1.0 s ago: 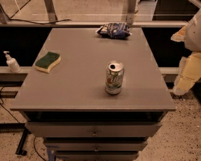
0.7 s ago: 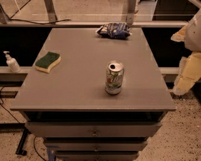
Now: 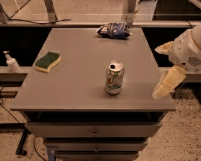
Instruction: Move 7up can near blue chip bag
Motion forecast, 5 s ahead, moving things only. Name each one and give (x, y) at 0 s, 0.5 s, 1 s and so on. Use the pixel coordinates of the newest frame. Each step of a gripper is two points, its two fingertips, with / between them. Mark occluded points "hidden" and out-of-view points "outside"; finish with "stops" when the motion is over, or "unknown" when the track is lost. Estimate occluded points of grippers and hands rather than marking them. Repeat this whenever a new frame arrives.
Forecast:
7up can: (114, 78) (114, 78) (114, 78) (114, 77) (113, 74) (115, 68) (118, 58) (123, 51) (131, 50) (141, 40) (146, 31)
white gripper with yellow fingers: (155, 96)/(156, 50) (138, 93)/(142, 54) (123, 92)/(128, 58) (115, 91)/(120, 63) (111, 85)/(117, 67) (113, 77)/(119, 62) (115, 67)/(122, 52) (120, 60)/(127, 45) (128, 59)/(135, 45) (138, 49)/(145, 36) (142, 40)/(149, 27)

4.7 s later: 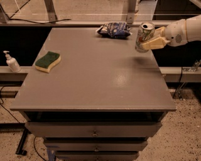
7up can: (145, 37) (147, 28) (148, 19) (144, 23) (140, 27) (137, 30) (138, 31) (136, 32) (136, 31) (137, 31) (138, 33)
white gripper with yellow fingers: (142, 46)/(149, 33) (142, 36)/(149, 24) (142, 27)/(150, 16) (138, 31)/(145, 21) (134, 35)/(141, 25) (131, 37)/(138, 28) (132, 37)/(139, 29) (130, 37)/(138, 30) (130, 37)/(137, 30) (131, 37)/(139, 30) (130, 42)/(138, 26)

